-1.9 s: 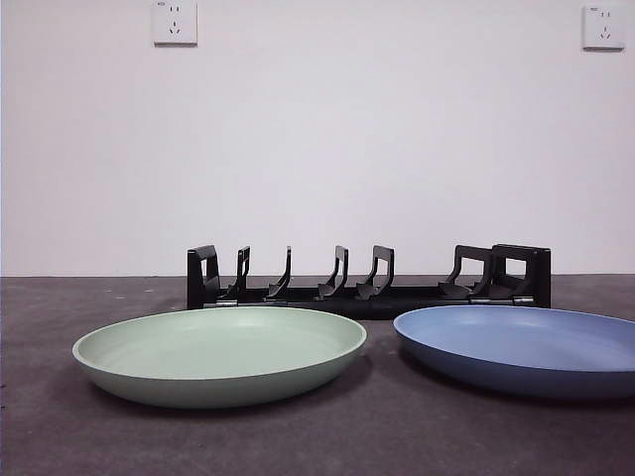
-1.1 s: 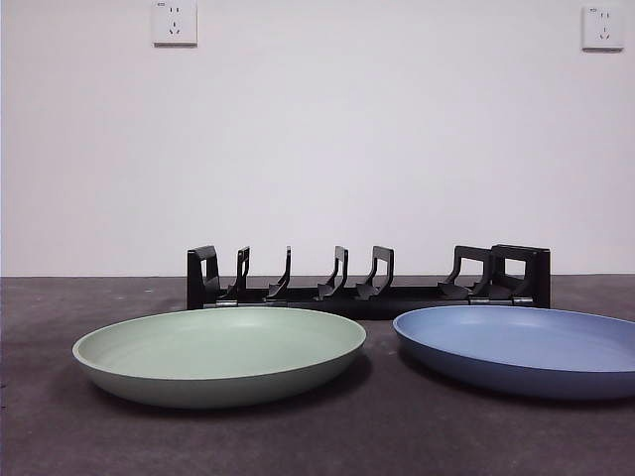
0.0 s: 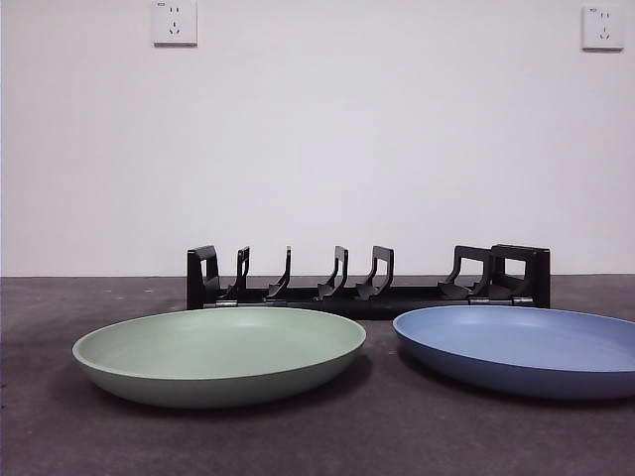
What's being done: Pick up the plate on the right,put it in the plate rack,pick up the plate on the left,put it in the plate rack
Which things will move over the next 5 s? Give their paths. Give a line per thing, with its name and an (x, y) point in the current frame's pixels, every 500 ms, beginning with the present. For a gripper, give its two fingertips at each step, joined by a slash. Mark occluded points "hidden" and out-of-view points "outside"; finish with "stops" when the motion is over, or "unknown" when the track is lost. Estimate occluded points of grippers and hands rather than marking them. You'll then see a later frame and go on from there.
blue plate: (532, 351) (532, 351) (532, 351) (532, 351) (532, 351) (528, 350) (512, 220) (469, 109) (434, 50) (426, 48) (426, 48)
right gripper: outside outside (587, 247)/(633, 260) (579, 282)/(633, 298) (604, 324)/(633, 336) (624, 339)/(633, 345) (614, 209)/(624, 214) (585, 98)/(598, 106) (561, 42)/(576, 52) (555, 42)/(570, 53) (555, 42)/(570, 53)

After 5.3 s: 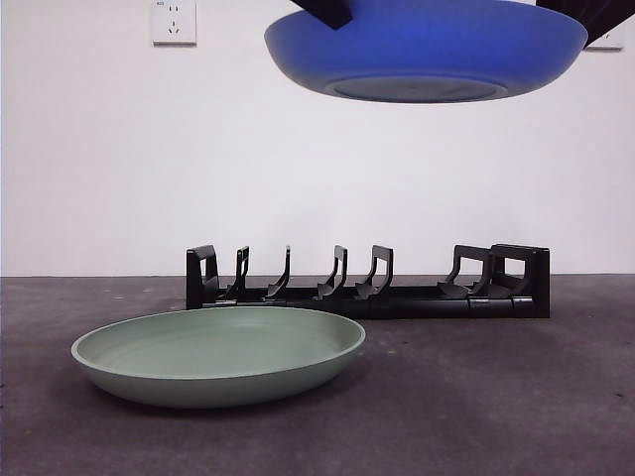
blue plate: (426, 48) (422, 52) (418, 48) (401, 47) (360, 38) (296, 34) (300, 124) (287, 177) (280, 229) stops
left gripper: (343, 25)/(347, 5) (349, 22)/(351, 12) (349, 22)/(351, 12) outside outside outside (310, 58)/(311, 52) (300, 111)/(302, 105) (299, 171)/(300, 166) (287, 187)/(315, 171) (298, 127)/(323, 99)
right gripper: (555, 42)/(570, 53) (548, 34)/(567, 50) (536, 20)/(563, 44) outside outside outside (560, 0)/(591, 5) (544, 12)/(582, 41) (537, 10)/(573, 39) (534, 10)/(569, 39) (501, 33)/(536, 63)

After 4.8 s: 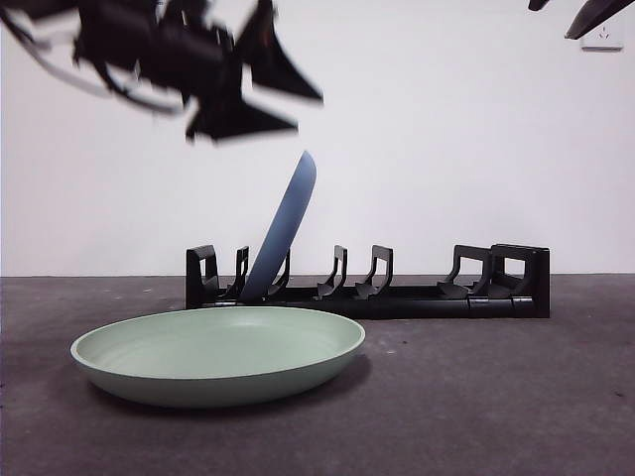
green plate: (219, 356) (219, 356) (219, 356) (219, 356) (237, 337) (294, 221) (331, 94) (327, 81) (335, 85) (365, 83) (417, 68)
left gripper: (298, 127)/(323, 99) outside (129, 10)/(149, 0) (130, 7)/(149, 0) (131, 7)/(149, 0) outside (211, 126)/(254, 85) (223, 121)/(244, 83) (235, 113)/(245, 88) (289, 89)/(296, 71) (377, 54)/(383, 40)
right gripper: (532, 9)/(568, 38) (448, 78)/(481, 109) (338, 301)/(376, 317) (331, 328)/(368, 343) (355, 318)/(374, 322) (418, 209)/(431, 211) (465, 95)/(479, 101) (467, 76)/(482, 84) (469, 67)/(488, 79) (478, 42)/(506, 59) (491, 5)/(531, 20)

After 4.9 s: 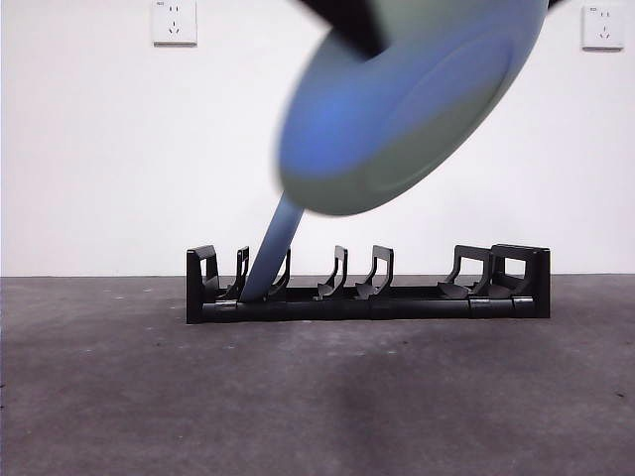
green plate: (414, 79) (428, 27) (369, 138) (367, 178) (367, 210) (373, 224) (381, 227) stops
left gripper: (377, 54)/(383, 40) outside (407, 107)/(408, 100) (401, 157)/(401, 149) (396, 200)/(395, 189) (396, 219)/(396, 195) (406, 220)/(409, 186) (393, 94)/(415, 77) outside outside outside

